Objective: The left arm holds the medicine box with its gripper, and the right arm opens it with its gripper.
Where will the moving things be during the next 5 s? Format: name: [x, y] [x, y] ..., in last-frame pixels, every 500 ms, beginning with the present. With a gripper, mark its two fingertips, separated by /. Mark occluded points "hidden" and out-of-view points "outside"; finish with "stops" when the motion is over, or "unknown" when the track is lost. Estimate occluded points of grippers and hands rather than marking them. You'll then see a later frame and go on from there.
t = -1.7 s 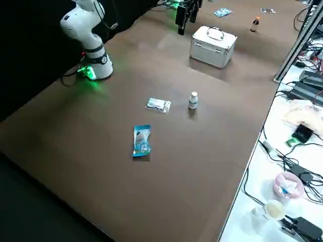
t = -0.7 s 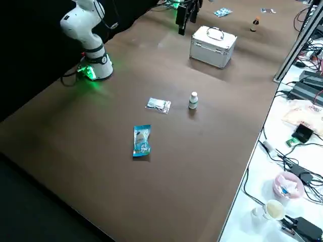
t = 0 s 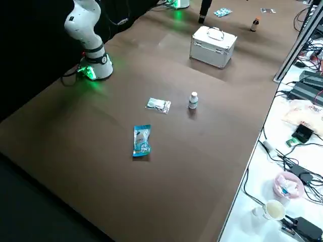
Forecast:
left gripper: [202, 13]/[207, 8] [210, 14]/[216, 10] [217, 15]/[225, 13] [216, 20]/[224, 18] [216, 24]/[223, 23] [215, 28]/[223, 27] [215, 29]/[222, 28] [216, 29]/[222, 28] stops
right gripper: outside outside [228, 24]/[240, 28] [226, 27]/[238, 32] [225, 31]/[237, 36] [223, 34]/[235, 39] [222, 34]/[233, 38] [221, 34]/[232, 38] stops

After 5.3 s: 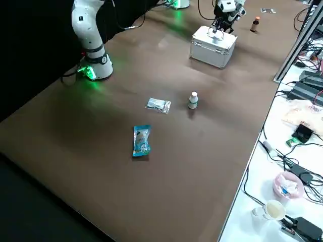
left gripper: [217, 29]/[219, 29] [217, 29]/[219, 29] [216, 29]/[218, 29] [215, 28]/[217, 29] [213, 30]/[215, 31] [210, 34]/[212, 34] [207, 37]/[209, 38] [207, 42]/[209, 43] [206, 47]/[208, 47] [205, 49]/[208, 49] [205, 46]/[211, 47]
right gripper: [220, 33]/[230, 37] [220, 33]/[230, 37] [220, 33]/[230, 37] [220, 33]/[230, 37] [220, 33]/[230, 37] [220, 33]/[230, 37] [220, 33]/[230, 37] [220, 33]/[230, 37] [220, 33]/[230, 37] [221, 32]/[232, 36] [229, 24]/[240, 28]

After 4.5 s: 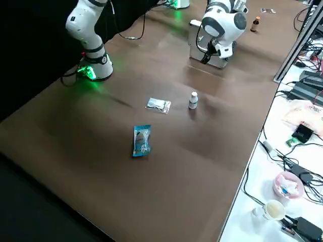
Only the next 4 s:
left gripper: [205, 49]/[208, 49] [205, 46]/[211, 47] [205, 44]/[213, 45] [204, 41]/[214, 42] [194, 36]/[204, 36] [185, 31]/[195, 30] [181, 29]/[191, 27] stops
right gripper: [220, 32]/[232, 36] [228, 24]/[240, 28] [236, 16]/[248, 20] [242, 10]/[254, 14] outside outside outside outside outside

